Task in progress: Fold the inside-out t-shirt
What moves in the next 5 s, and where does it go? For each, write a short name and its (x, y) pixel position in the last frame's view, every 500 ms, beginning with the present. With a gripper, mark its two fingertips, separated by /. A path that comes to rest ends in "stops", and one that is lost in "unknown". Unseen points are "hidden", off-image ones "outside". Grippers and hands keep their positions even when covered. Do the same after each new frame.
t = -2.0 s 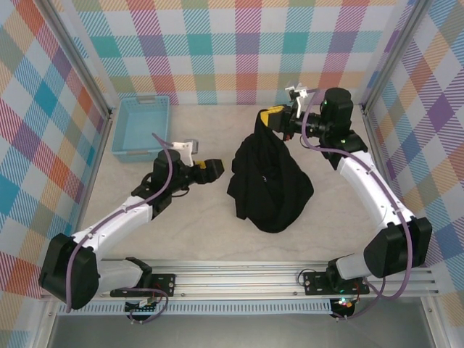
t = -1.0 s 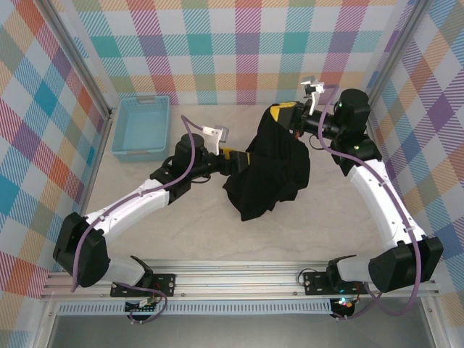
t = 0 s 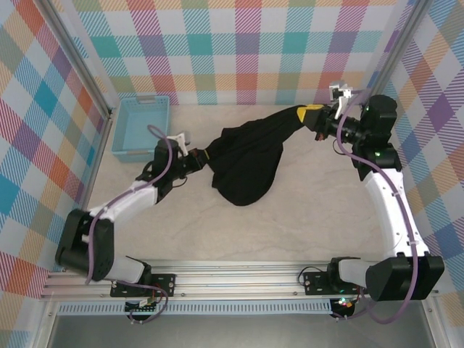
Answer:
black t-shirt: (249, 154) (251, 178) (250, 185) (249, 184) (242, 179) (237, 174) (264, 152) (297, 130) (278, 158) (259, 187) (254, 192)
robot's left gripper: (205, 154)/(206, 154) (196, 180)/(211, 179) (235, 167)/(250, 174) (246, 165)/(247, 165) (180, 95)/(180, 95) (206, 158)/(207, 158) (209, 115)/(209, 115) (207, 127)/(207, 127) (183, 193)/(198, 192) (187, 185)/(202, 182) (193, 190)/(198, 189)
robot's right gripper: (300, 109)/(300, 109) (279, 148)/(279, 148) (281, 175)/(281, 175) (286, 183)/(286, 183) (318, 141)/(318, 141) (296, 187)/(296, 187) (327, 116)/(327, 116) (319, 47)/(320, 47) (248, 173)/(258, 171) (284, 206)/(300, 206) (293, 215)/(302, 216)

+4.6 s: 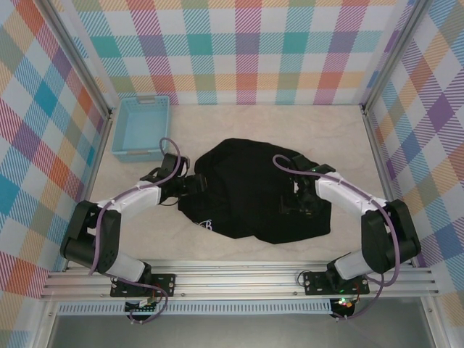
black t-shirt: (255, 193) (254, 192) (249, 174) (256, 171) (259, 176) (259, 182) (259, 188) (260, 189) stops
robot's left gripper: (186, 187)/(202, 184) (195, 189)/(197, 189) (184, 166)/(184, 166) (181, 164)/(181, 164) (190, 193)/(190, 193) (188, 193)/(188, 193) (191, 195)/(202, 195) (222, 180)/(234, 186) (236, 175)/(236, 175) (235, 177)/(235, 177) (232, 178)/(232, 178)
robot's right gripper: (286, 211)/(304, 212) (297, 214)/(300, 215) (315, 175)/(315, 175) (336, 147)/(336, 147) (265, 173)/(280, 170) (243, 182)/(248, 180) (251, 174)/(251, 174) (252, 177)/(252, 177) (265, 174)/(269, 173) (256, 187)/(271, 179) (244, 193)/(260, 184)

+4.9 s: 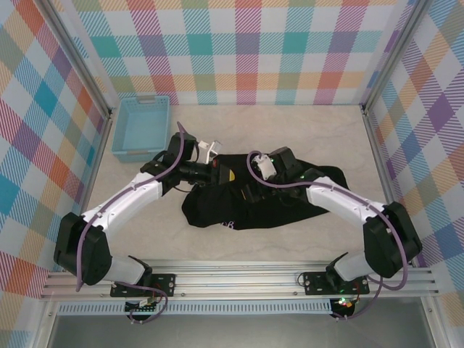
black t-shirt: (261, 192) (261, 191) (255, 190) stops
robot's left gripper: (233, 177)/(233, 177) (232, 176)/(232, 176) (227, 176)/(227, 176) (203, 171)/(212, 171) (206, 180)/(221, 184) (234, 183)/(234, 183) (209, 164)/(209, 165) (211, 186)/(216, 187) (228, 177)/(239, 186) (238, 181)/(238, 181) (236, 175)/(236, 175)
robot's right gripper: (245, 192)/(260, 183) (242, 201)/(259, 191) (255, 190)/(262, 187) (244, 190)/(245, 190) (244, 190)/(244, 190) (246, 190)/(246, 190) (262, 180)/(263, 179) (254, 178)/(255, 178) (251, 183)/(252, 183) (259, 180)/(261, 179) (256, 191)/(265, 184)

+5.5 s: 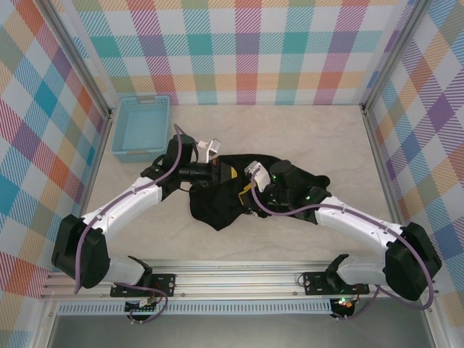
robot's left gripper: (236, 174)/(236, 174) (235, 174)/(236, 174) (222, 174)/(228, 172) (211, 179)/(225, 184) (235, 181)/(236, 182) (228, 187)/(228, 187) (228, 193)/(228, 193) (216, 195)/(218, 196) (204, 192)/(219, 199) (230, 179)/(240, 186) (242, 184)/(247, 187)
robot's right gripper: (240, 195)/(244, 190) (241, 186)/(241, 185) (243, 187)/(243, 186) (231, 175)/(231, 175) (235, 169)/(235, 169) (251, 173)/(258, 171) (236, 183)/(240, 181) (255, 173)/(255, 173) (250, 176)/(250, 176) (250, 179)/(250, 179) (251, 180)/(251, 180)

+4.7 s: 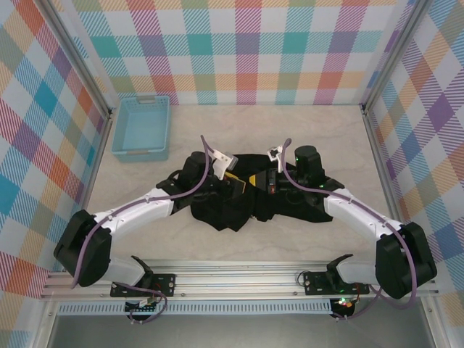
robot's left gripper: (238, 180)/(245, 185) (248, 185)/(248, 185) (244, 172)/(244, 173) (245, 186)/(253, 189) (248, 185)/(250, 186) (247, 179)/(247, 179) (245, 172)/(245, 172) (240, 169)/(240, 169) (227, 170)/(227, 170) (242, 174)/(242, 174) (267, 202)/(274, 205)
robot's right gripper: (250, 180)/(250, 180) (252, 180)/(252, 180) (259, 180)/(259, 180) (256, 180)/(256, 180) (256, 180)/(256, 180) (258, 176)/(259, 176) (250, 186)/(256, 180) (247, 185)/(247, 185) (258, 175)/(260, 175) (262, 177)/(272, 173) (295, 166)/(309, 167)

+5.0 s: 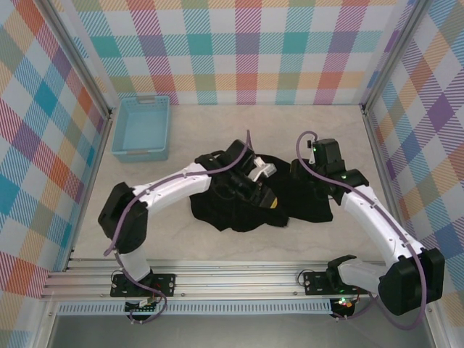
black t-shirt: (259, 194) (260, 194) (260, 194) (260, 184) (242, 121) (249, 157) (249, 157) (248, 165) (248, 175) (247, 181) (247, 181)
robot's left gripper: (267, 202)/(274, 204) (192, 165)/(208, 162) (208, 176)/(218, 174) (219, 154)/(219, 154) (208, 127)/(208, 127) (207, 169)/(224, 171) (195, 170)/(211, 167) (204, 176)/(204, 176) (190, 198)/(190, 198) (199, 194)/(199, 194) (193, 188)/(193, 188)
robot's right gripper: (295, 166)/(309, 167) (271, 156)/(289, 156) (265, 160)/(278, 161) (271, 136)/(271, 136) (291, 102)/(295, 102) (273, 164)/(285, 164) (228, 165)/(243, 164) (251, 168)/(251, 168) (268, 191)/(270, 191) (242, 196)/(257, 184) (242, 200)/(251, 190)

